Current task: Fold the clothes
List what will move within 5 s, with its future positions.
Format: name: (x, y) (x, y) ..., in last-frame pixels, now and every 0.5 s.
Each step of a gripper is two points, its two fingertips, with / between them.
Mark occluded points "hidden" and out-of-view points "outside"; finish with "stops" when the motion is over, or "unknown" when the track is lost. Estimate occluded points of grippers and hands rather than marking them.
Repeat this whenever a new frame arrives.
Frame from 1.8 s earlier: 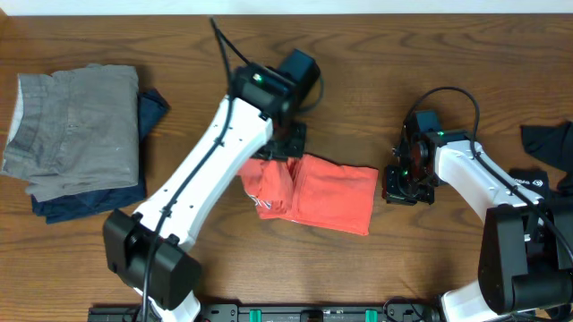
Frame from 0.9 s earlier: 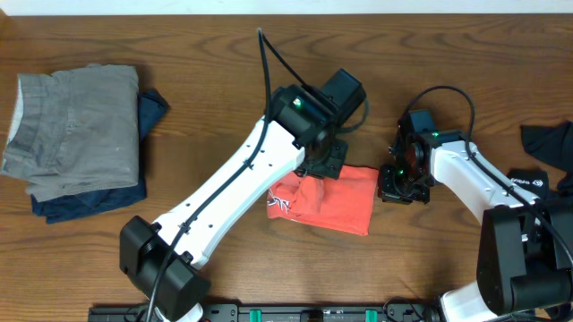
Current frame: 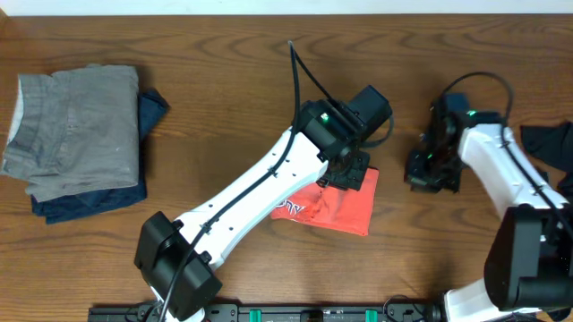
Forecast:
red printed T-shirt: (329, 199) (330, 192) (329, 190) (329, 190) (330, 195) (333, 196) (340, 201) (347, 205) (353, 209) stops
robot's left gripper: (336, 176)/(346, 179) (304, 165)/(332, 172) (228, 136)/(258, 131) (233, 150)/(262, 144) stops
robot's right gripper: (415, 187)/(415, 187) (431, 179)/(431, 179) (380, 186)/(388, 186) (356, 197)/(374, 197) (384, 223)/(384, 223) (391, 224)/(403, 225) (344, 195)/(366, 192) (350, 211)/(351, 210) (412, 223)/(425, 221) (388, 200)/(407, 200) (409, 215)/(409, 215)

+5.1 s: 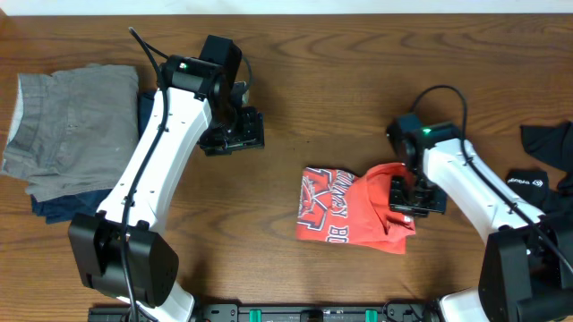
red printed T-shirt: (357, 208) (366, 210) (366, 210) (366, 211) (365, 211) (364, 211) (364, 211) (364, 211) (371, 211) stops
robot's left gripper: (233, 150)/(262, 146) (232, 149)/(264, 145) (258, 152)/(291, 153) (284, 172)/(315, 176) (290, 178)/(320, 182) (290, 177)/(320, 181) (290, 177)/(320, 181) (290, 177)/(320, 181) (290, 177)/(320, 181) (294, 171)/(324, 175) (303, 154)/(333, 161)
robot's right gripper: (415, 217)/(415, 217) (437, 231)/(441, 233) (411, 191)/(427, 196) (374, 192)/(387, 194) (391, 216)/(391, 216) (404, 211)/(404, 211) (389, 230)/(399, 231) (397, 238)/(397, 238) (429, 238)/(429, 238) (429, 231)/(429, 231) (417, 213)/(418, 213)

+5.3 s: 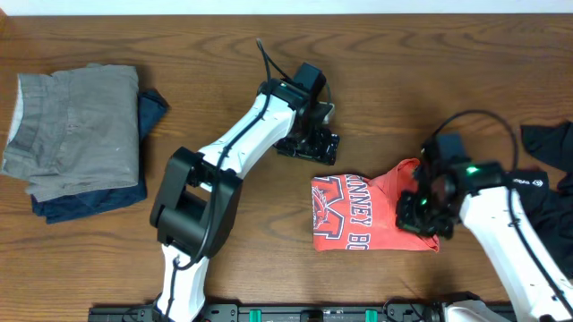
red printed T-shirt: (375, 210) (370, 206) (367, 199) (367, 197) (367, 197) (369, 197) (314, 145) (260, 92) (159, 62) (106, 70) (92, 79)
robot's left gripper: (304, 157)/(333, 164) (295, 183)/(324, 191) (283, 196)/(311, 203) (273, 151)/(311, 155) (319, 137)/(347, 146) (342, 169)/(365, 173) (364, 184)/(367, 185) (284, 98)/(286, 98) (131, 47)/(133, 47) (82, 52)/(84, 52) (59, 71)/(61, 70)
robot's right gripper: (399, 232)/(400, 232) (399, 249)/(403, 251) (417, 201)/(421, 204) (424, 174)/(432, 177) (421, 189)/(441, 196) (425, 187)/(451, 197) (427, 188)/(452, 198) (436, 188)/(461, 198) (441, 189)/(466, 199) stops

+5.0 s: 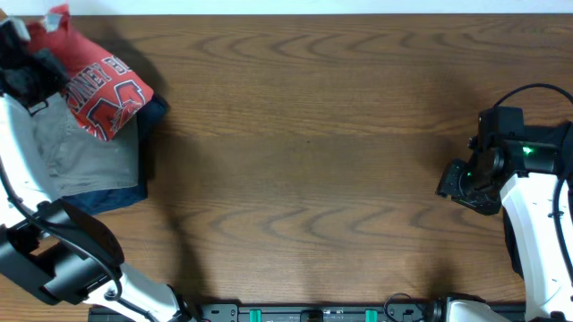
red printed T-shirt: (92, 79) (76, 97) (72, 109) (68, 109) stops
robot's left gripper: (59, 71)/(61, 70) (21, 103)/(42, 84) (17, 162)/(41, 122) (101, 104)/(134, 80) (192, 143)/(235, 140) (177, 160)/(224, 158) (164, 170)/(214, 173) stops
robot's right gripper: (441, 188)/(465, 199) (441, 188)/(466, 199) (440, 184)/(468, 196) (432, 142)/(471, 160) (417, 168)/(454, 186) (435, 176)/(481, 197) (447, 193)/(494, 213) (446, 203)/(494, 224) (447, 205)/(496, 226) (429, 179)/(478, 182) (424, 173)/(476, 171)

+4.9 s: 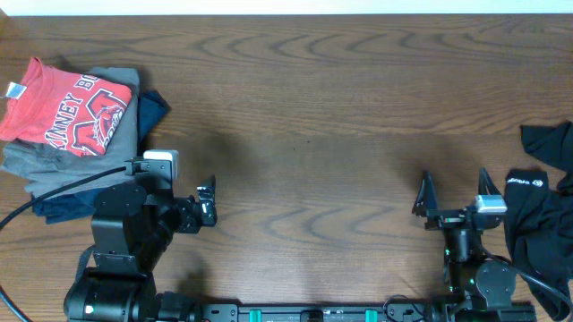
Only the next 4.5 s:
robot's left gripper: (164, 174)/(214, 177) (164, 174)/(214, 177) (164, 174)/(214, 177) (164, 174)/(214, 177) (161, 190)/(209, 192) (161, 179)/(207, 179) stops
robot's right gripper: (427, 172)/(479, 170) (414, 182)/(464, 177) stops

